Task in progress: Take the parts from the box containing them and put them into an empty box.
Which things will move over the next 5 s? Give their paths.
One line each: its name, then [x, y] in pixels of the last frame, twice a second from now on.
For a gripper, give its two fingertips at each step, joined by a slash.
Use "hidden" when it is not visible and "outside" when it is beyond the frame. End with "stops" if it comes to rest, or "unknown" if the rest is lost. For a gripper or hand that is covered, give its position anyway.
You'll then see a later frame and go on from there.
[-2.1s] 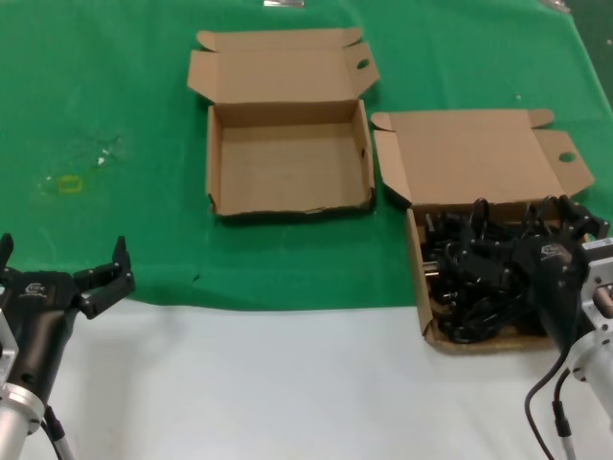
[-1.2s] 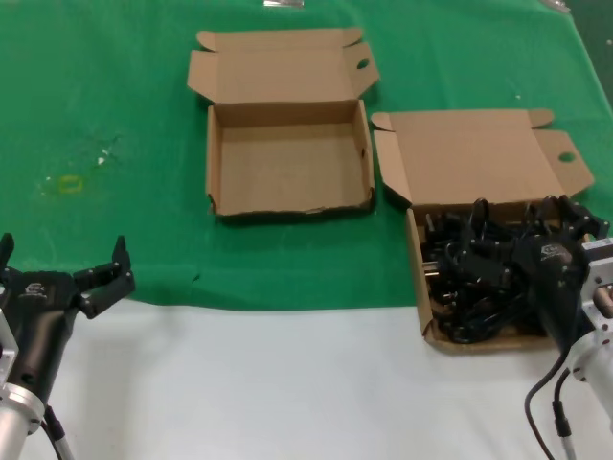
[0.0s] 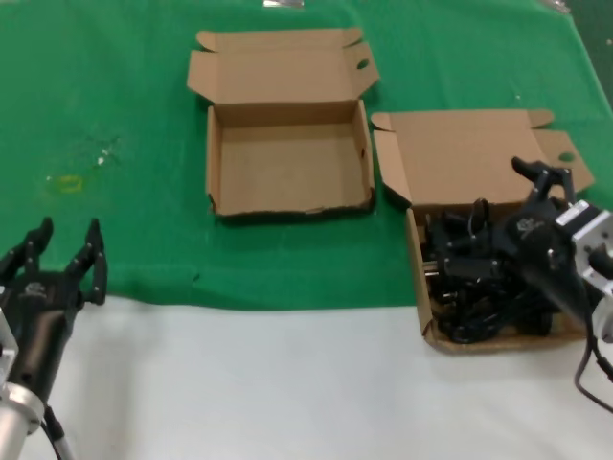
black bundled power cord: [496, 243] [496, 243] [496, 243] [496, 243] [496, 243] [496, 243] [494, 242] [494, 231] [463, 199] [385, 161] [325, 136]
robot's left gripper: [41, 231]/[89, 230] [55, 228]/[76, 228] [62, 227]/[70, 227] stops
robot's right gripper: [435, 225]/[514, 165] [448, 265]/[486, 174] [504, 282]/[496, 186] [525, 284]/[494, 195] [523, 276]/[493, 197] [515, 267]/[496, 210] [507, 256]/[498, 227] [507, 245]/[503, 231] [493, 200]/[490, 185] [402, 162]/[400, 147] [332, 141]/[331, 127]

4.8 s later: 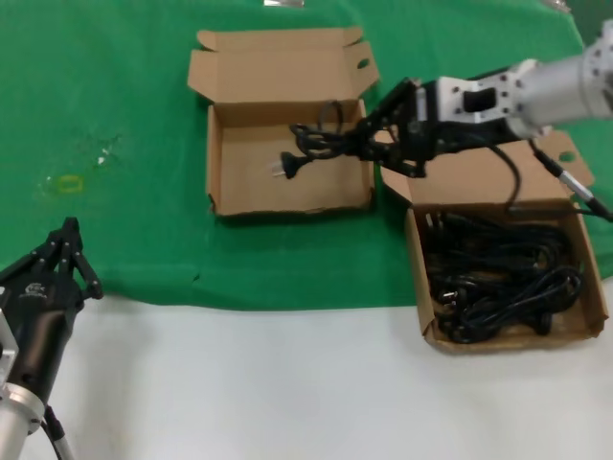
black bundled power cord: [341, 140] [300, 131] [294, 141] [297, 149] [302, 166] stops
robot's left gripper: [62, 227]/[69, 227] [62, 227]/[69, 227] [62, 227]/[69, 227] [62, 227]/[69, 227] [62, 227]/[69, 227] [61, 227]/[71, 227] [48, 229]/[82, 228] [30, 234]/[98, 232] [9, 242]/[112, 239] [4, 244]/[115, 241] [4, 244]/[115, 241]
robot's right gripper: [354, 150]/[353, 136] [309, 139]/[308, 126] [298, 149]/[297, 136] [297, 152]/[296, 135] [297, 156]/[295, 123] [295, 179]/[295, 112] [273, 215]/[293, 138] [278, 230]/[323, 159] [318, 230]/[384, 176] [389, 228]/[471, 193] [458, 224]/[552, 204]

